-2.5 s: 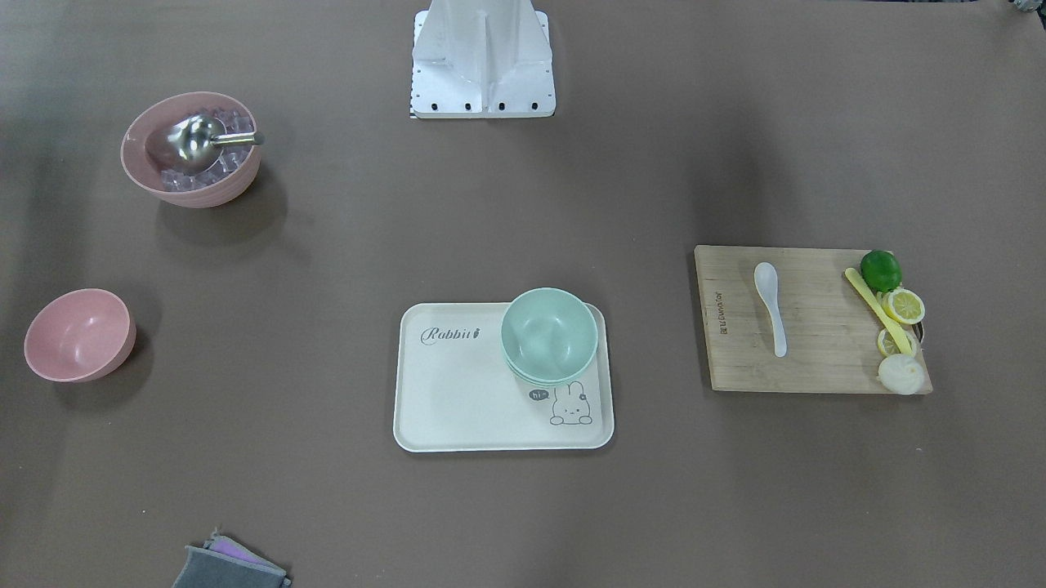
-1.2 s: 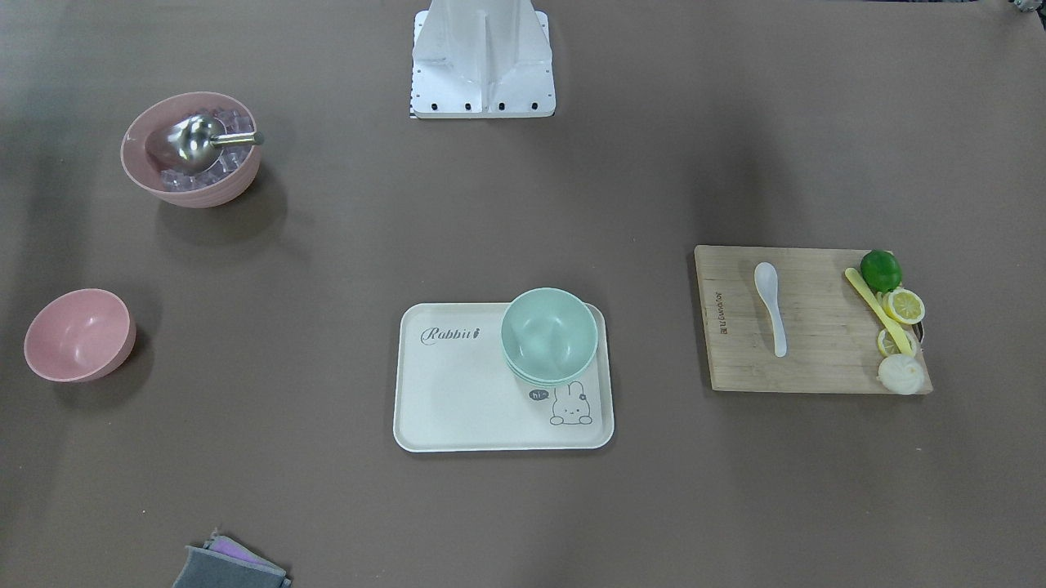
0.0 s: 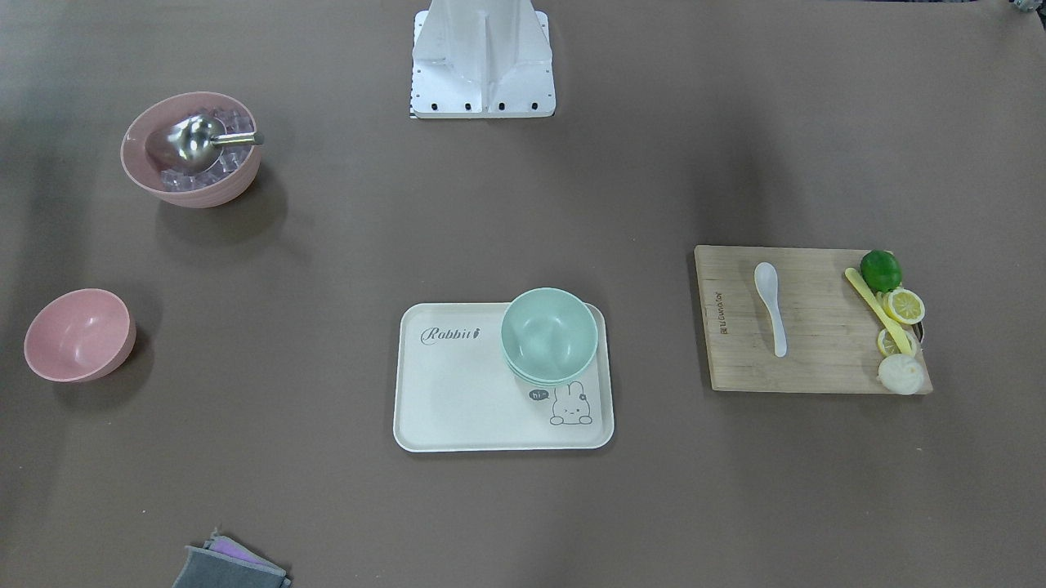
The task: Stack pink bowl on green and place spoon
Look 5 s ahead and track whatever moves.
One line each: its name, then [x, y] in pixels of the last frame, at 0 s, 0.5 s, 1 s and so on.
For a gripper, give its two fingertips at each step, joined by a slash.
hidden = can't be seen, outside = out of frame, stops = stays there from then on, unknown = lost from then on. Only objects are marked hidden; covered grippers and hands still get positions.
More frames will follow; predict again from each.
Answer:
robot's left gripper: outside outside outside outside outside outside outside outside/[1039, 264] outside/[1006, 274] outside/[994, 276] [1040, 290]/[976, 282]
robot's right gripper: outside outside outside outside outside outside outside [12, 337]/outside [61, 341]/[3, 349] [65, 337]/[12, 344] [53, 344]/[48, 345]

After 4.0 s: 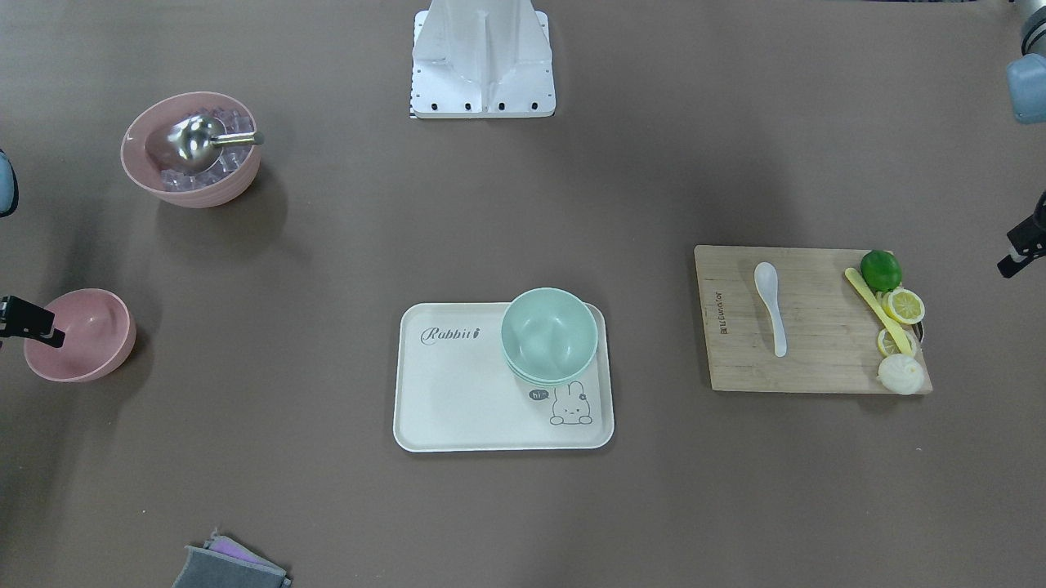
small pink bowl: [80, 336] [86, 338] [92, 339] [101, 347] [113, 359] [127, 361] [141, 361] [152, 361] stops
robot's left gripper: outside/[1005, 274] outside/[994, 276] [1038, 291]/[974, 283] [930, 304]/[871, 299] [852, 323]/[794, 321] [817, 328]/[760, 328] [810, 335]/[755, 334] [800, 332]/[751, 330] [791, 329]/[761, 327] [784, 325]/[760, 324] [783, 325]/[759, 323]
robot's right gripper: [61, 341]/[3, 349] [65, 337]/[13, 344] [53, 344]/[48, 345] [53, 352]/[50, 352] [72, 363]/[69, 364] [90, 369]/[87, 369] [106, 365]/[104, 365] [112, 364]/[110, 364] stops

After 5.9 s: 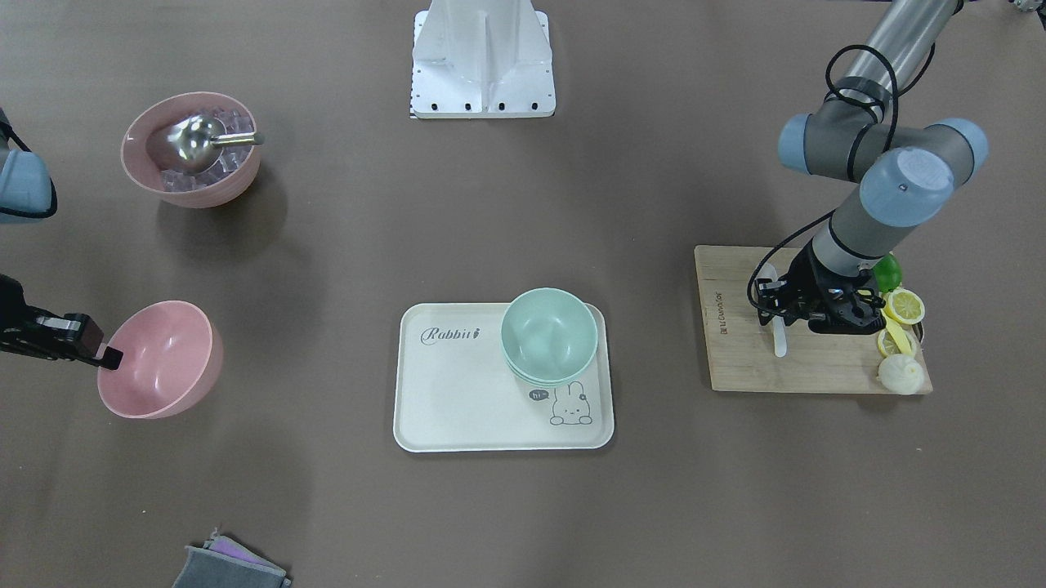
small pink bowl: [160, 359] [160, 359] [160, 358] [160, 358] [160, 358] [251, 353] [357, 348] [475, 331] [536, 320] [546, 316] [552, 316]
white spoon: [770, 304] [770, 304] [770, 304] [769, 304] [768, 304] [770, 284] [771, 262] [776, 262] [779, 265] stops
robot's left gripper: [784, 322]/[761, 321] [781, 319]/[759, 318] [781, 316]/[759, 315] [782, 315]/[760, 314] [775, 314]/[763, 314] [768, 280]/[756, 279] [775, 267]/[764, 266] [781, 270]/[770, 269] [786, 275]/[775, 275] stops
robot's right gripper: [119, 362]/[117, 362] [120, 361]/[118, 361] [120, 360]/[117, 360] [120, 360]/[117, 361] [120, 361]/[117, 361] [137, 360]/[134, 360] [306, 350]/[304, 350] [447, 322]/[445, 322] [500, 325]/[498, 326] [507, 316]/[505, 316] [511, 309]/[508, 309]

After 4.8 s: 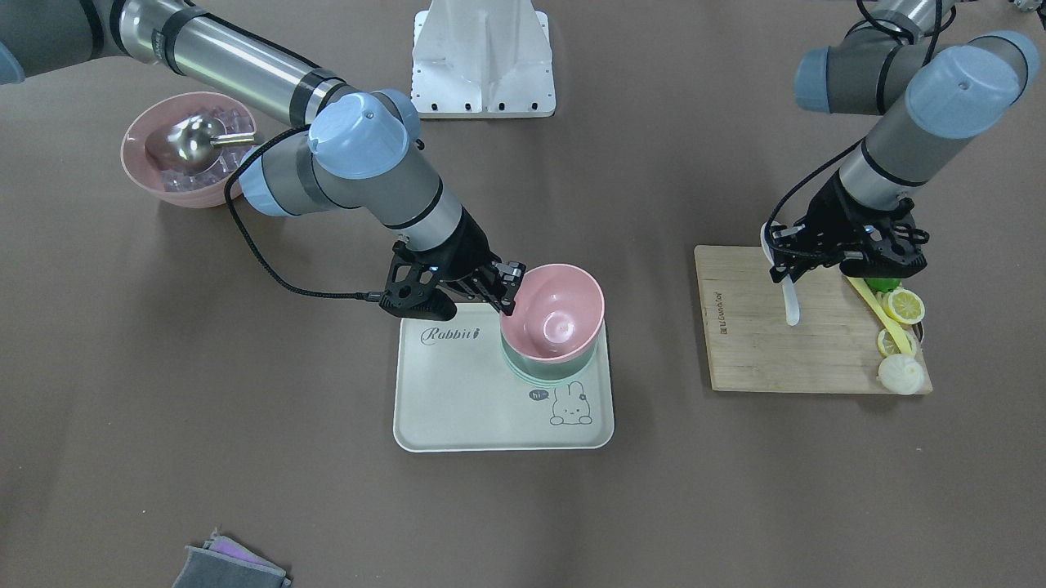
white spoon: [781, 269] [781, 269] [781, 269] [756, 280] [719, 293] [644, 309] [569, 325] [555, 355] stops
robot's left gripper: [786, 279]/[775, 279] [787, 279]/[775, 279] [787, 279]/[775, 279] [782, 281]/[770, 280] [719, 300]/[706, 299] [612, 338]/[600, 335] [568, 339]/[555, 336] [568, 338]/[534, 328] [616, 329]/[554, 316] [795, 311]/[724, 306] [1016, 299]/[938, 293]
robot's right gripper: [510, 310]/[508, 310] [511, 309]/[509, 309] [506, 312]/[503, 312] [519, 317]/[473, 313] [503, 322]/[448, 318] [418, 339]/[361, 340] [385, 346]/[329, 346] [379, 347]/[324, 347] [339, 362]/[282, 361] [146, 382]/[75, 385] outside

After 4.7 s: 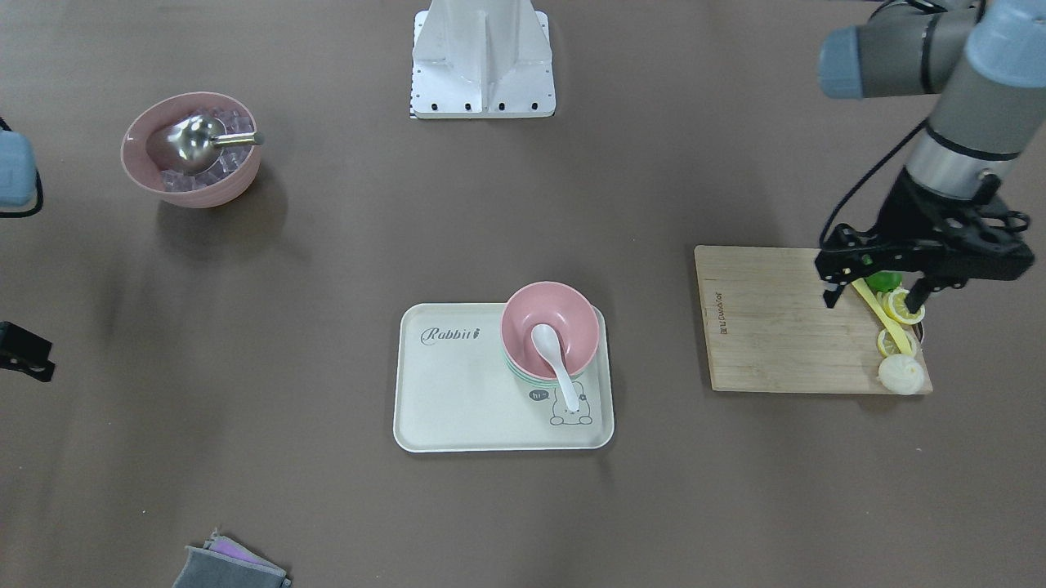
robot's left gripper: [898, 310]/[822, 304] outside/[985, 288] outside/[1029, 267] outside/[1031, 251] outside/[1029, 244] outside/[1034, 234] outside stops
robot's right gripper: [53, 374]/outside outside outside outside outside outside stops

